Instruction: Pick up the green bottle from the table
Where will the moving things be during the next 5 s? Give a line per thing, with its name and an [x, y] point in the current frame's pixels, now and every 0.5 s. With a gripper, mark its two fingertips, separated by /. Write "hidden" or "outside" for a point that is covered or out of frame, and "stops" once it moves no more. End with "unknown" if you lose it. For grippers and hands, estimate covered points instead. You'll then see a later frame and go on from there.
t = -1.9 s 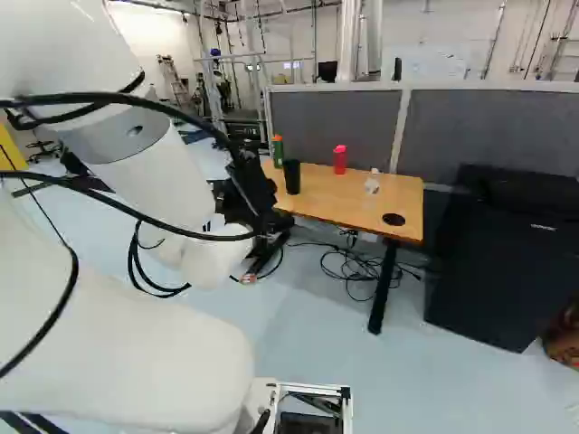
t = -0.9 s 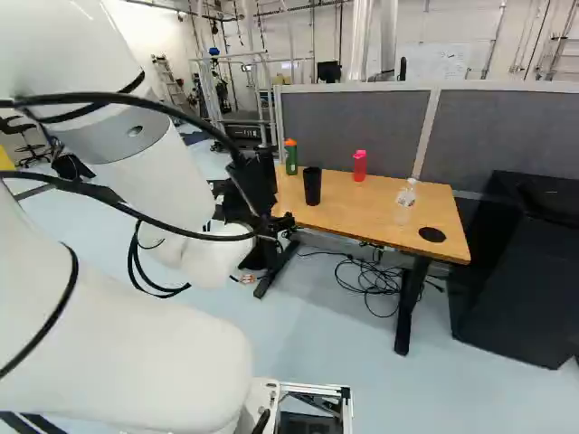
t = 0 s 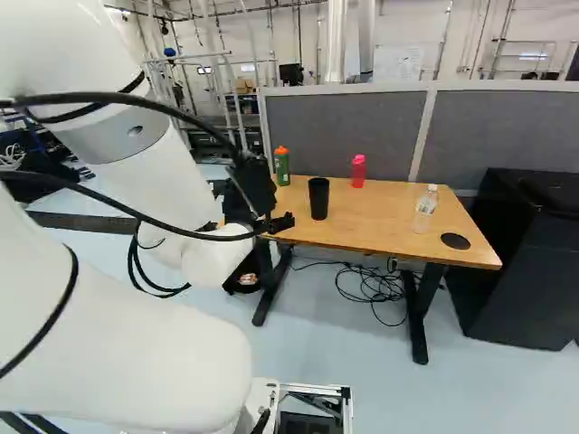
green bottle with orange cap: [282, 165] [276, 171] [276, 174] [285, 176] [294, 178] stops
black robot gripper: [251, 218]/[292, 220] [251, 218]/[292, 220] [250, 218]/[292, 219] [249, 217]/[291, 219] [248, 216]/[290, 218] [248, 206]/[289, 208] [252, 187]/[294, 189] [251, 177]/[293, 180] [251, 164]/[291, 167] [254, 154]/[294, 156] [262, 150]/[301, 153]

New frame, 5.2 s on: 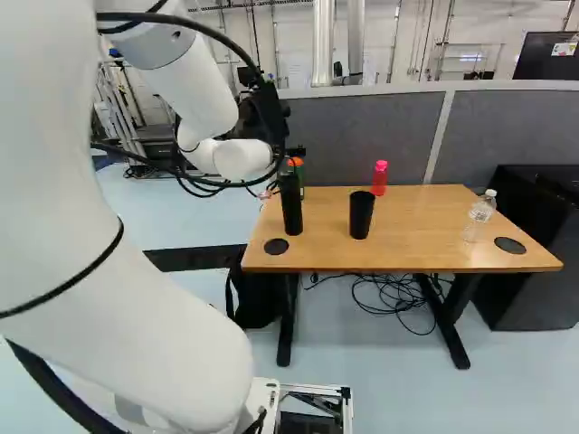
black robot gripper: [267, 149]/[304, 152] [275, 156]/[309, 159] [277, 162]/[309, 165] [277, 163]/[309, 166] [277, 158]/[309, 161] [279, 150]/[310, 153] [281, 144]/[311, 147] [281, 143]/[311, 147] [282, 149]/[310, 152] [283, 157]/[310, 160] [285, 164]/[310, 166]

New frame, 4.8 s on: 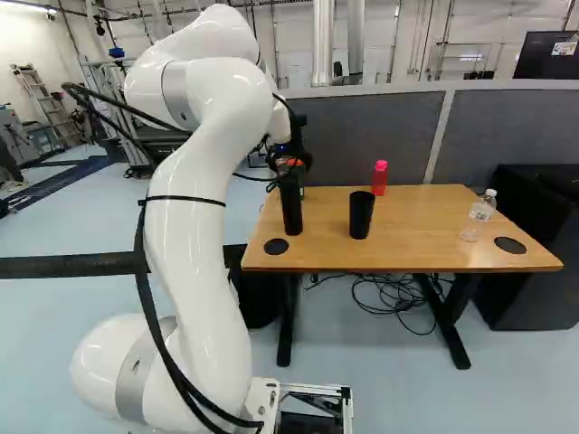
green bottle with orange cap: [296, 178] [296, 178] [293, 176] [290, 172] [287, 164] [284, 155] [281, 144] [278, 134] [276, 127] [272, 123] [269, 121]
black robot gripper: [284, 162]/[310, 165] [285, 165]/[309, 167] [283, 165]/[303, 166] [281, 162]/[298, 162] [277, 154]/[295, 153] [274, 145]/[292, 143] [270, 134]/[290, 131] [267, 123]/[288, 120] [264, 115]/[287, 111] [259, 112]/[283, 108] [254, 109]/[280, 105]

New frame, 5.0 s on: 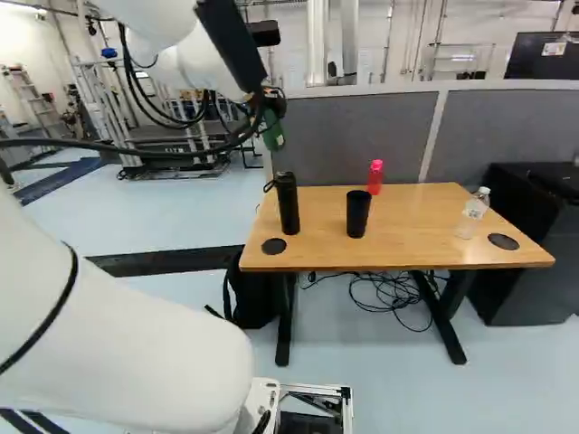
green bottle with orange cap: [269, 121] [269, 122] [269, 122] [269, 122] [269, 122] [269, 122] [269, 122] [270, 127] [271, 133] [272, 143] [273, 166]
black robot gripper: [254, 109]/[280, 105] [254, 109]/[280, 105] [254, 109]/[280, 105] [254, 109]/[280, 105] [254, 109]/[280, 105] [254, 109]/[280, 105] [254, 109]/[280, 105] [255, 116]/[281, 112] [257, 124]/[282, 121] [258, 135]/[284, 134] [259, 161]/[284, 160]

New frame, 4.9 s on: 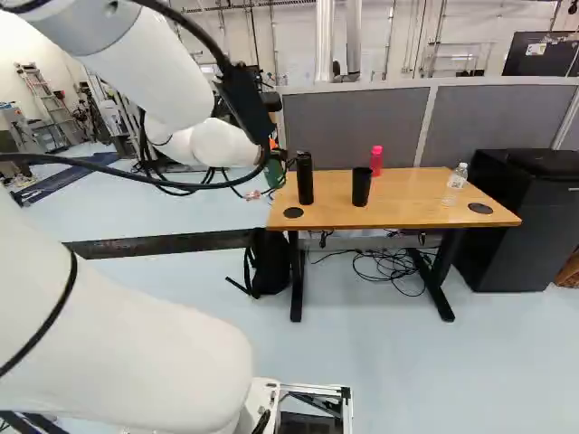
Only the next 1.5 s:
green bottle with orange cap: [273, 161] [271, 188] [268, 215] [266, 227]
black robot gripper: [260, 155]/[285, 155] [257, 184]/[282, 183] [254, 210]/[280, 207] [252, 221]/[279, 217]

